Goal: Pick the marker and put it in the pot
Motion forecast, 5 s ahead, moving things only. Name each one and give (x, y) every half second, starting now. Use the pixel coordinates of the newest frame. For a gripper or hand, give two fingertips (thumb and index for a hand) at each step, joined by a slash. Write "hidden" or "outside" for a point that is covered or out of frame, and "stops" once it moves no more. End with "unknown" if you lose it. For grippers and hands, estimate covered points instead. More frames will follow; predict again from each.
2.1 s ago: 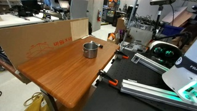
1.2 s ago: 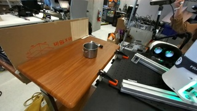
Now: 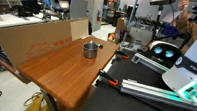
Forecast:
white marker with black cap: (97, 44) (97, 44) (97, 44) (97, 44) (97, 44) (97, 44) (97, 44) (97, 44) (98, 43) (96, 39) (96, 34)
operator's hand: (187, 2)/(183, 1) (186, 11)/(182, 10) (181, 20)/(177, 19) (179, 29)/(175, 28) (178, 38)/(173, 37) (178, 39)/(173, 40) (179, 42)/(173, 42) (179, 42)/(173, 42) (179, 41)/(172, 41) (181, 30)/(176, 29) (188, 20)/(183, 18)
gripper: outside (123, 6)/(116, 5) (116, 18)/(109, 17) (109, 25)/(101, 26) (104, 32)/(96, 34) (101, 38)/(93, 40) (99, 40)/(91, 43) (98, 42)/(92, 45) (97, 42)/(95, 43) (95, 40)/(94, 41) (93, 30)/(91, 31)

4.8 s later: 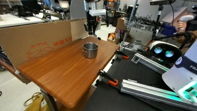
white marker with black cap: (95, 36) (96, 33) (93, 39) (91, 40) (92, 40) (93, 41) (93, 42) (90, 42) (88, 43) (88, 45) (89, 47)
operator's hand: (183, 23)/(179, 20) (193, 17)/(189, 15) (195, 17)/(191, 16) (195, 19)/(191, 18) (195, 20)/(191, 19) (195, 21)/(190, 20) (194, 22)/(189, 22) (192, 24)/(188, 23) (191, 26)/(186, 25) (190, 26)/(185, 24) (190, 25)/(185, 22)
gripper: (94, 34)/(92, 35) (93, 30)/(91, 30) (89, 34)/(87, 34) (86, 34)/(84, 34) (88, 36)/(86, 36) (90, 36)/(87, 36) (89, 36)/(86, 36) (86, 35)/(84, 35) (84, 37)/(82, 37) (83, 38)/(79, 39) (85, 36)/(76, 38)

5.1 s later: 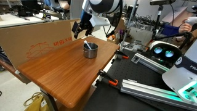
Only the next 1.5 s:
operator's hand: (189, 25)/(184, 22) (189, 16)/(184, 12) (189, 9)/(183, 5) outside
gripper: (85, 36)/(76, 38) (87, 35)/(77, 37) (93, 27)/(83, 28) (94, 27)/(84, 28)

